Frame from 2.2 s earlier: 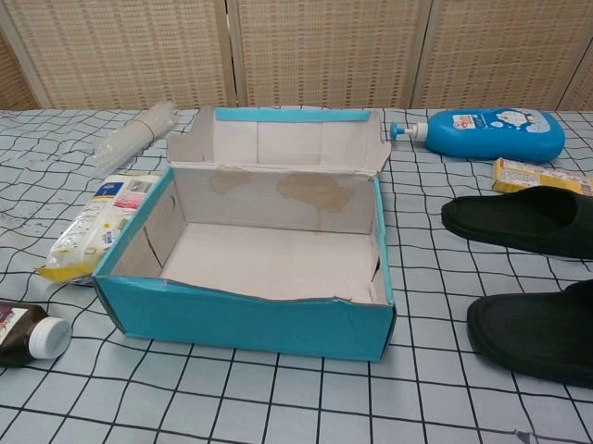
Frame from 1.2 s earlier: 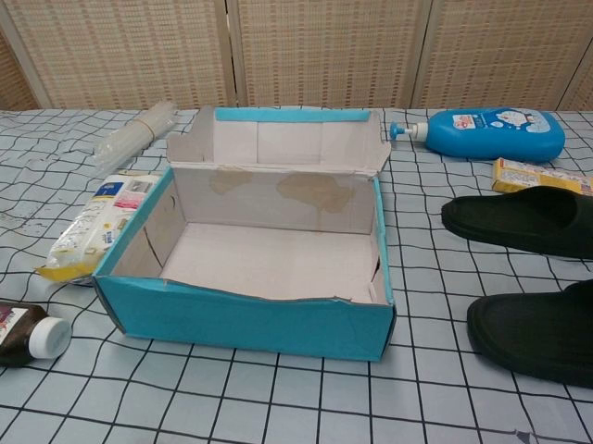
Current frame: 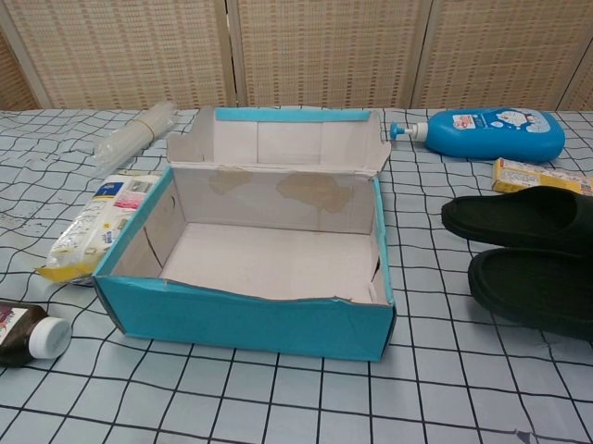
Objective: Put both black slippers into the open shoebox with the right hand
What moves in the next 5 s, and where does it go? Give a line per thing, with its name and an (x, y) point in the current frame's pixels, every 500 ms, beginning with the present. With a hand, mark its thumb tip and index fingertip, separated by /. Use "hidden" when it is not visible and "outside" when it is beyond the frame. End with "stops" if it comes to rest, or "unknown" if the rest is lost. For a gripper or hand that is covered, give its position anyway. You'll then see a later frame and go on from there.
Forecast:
black slipper: (552, 290) (513, 221) (368, 214) (255, 236) (259, 251) (261, 262) (264, 270) (266, 275) stops
five-fingered robot hand: outside (552, 277)/(508, 179) (391, 270)/(339, 173) (268, 288)/(231, 196) (271, 298)/(238, 216) (279, 301)/(236, 221) (292, 278)/(247, 183) (385, 230)/(346, 128) (522, 221)/(483, 132) (541, 247)/(514, 164) (547, 253)/(524, 189)

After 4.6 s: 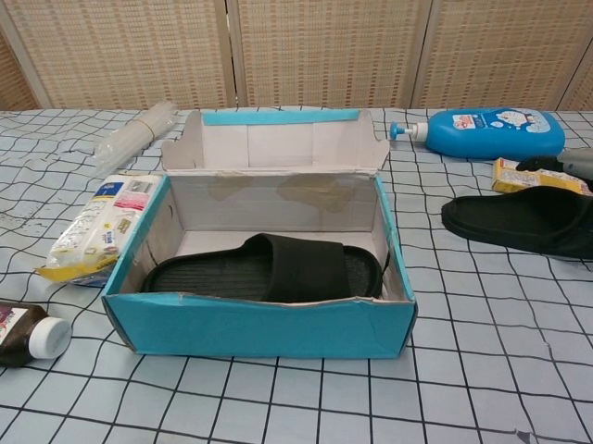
black slipper: (266, 275) (266, 275) (266, 275) (266, 275) (266, 275) (266, 277) (277, 282) (286, 286) (298, 291) (312, 285) (314, 281)
black slipper: (536, 222) (536, 224) (525, 152) (468, 112) (322, 138) (258, 189) (271, 205) (281, 222) (292, 252) (308, 242) (313, 231)
turquoise cardboard shoebox: (266, 245) (266, 245) (266, 245) (266, 245) (266, 245) (267, 246) (278, 249) (286, 251) (299, 254) (315, 249) (318, 246)
five-fingered robot hand: (542, 249)/(516, 167) (549, 253)/(526, 194) (543, 192)/(521, 112) (477, 161)/(450, 61) (344, 187)/(312, 87) (284, 234)/(250, 142) (292, 246)/(259, 161) (298, 259)/(265, 182) (308, 288)/(277, 219) (323, 279)/(282, 192) (353, 245)/(308, 142)

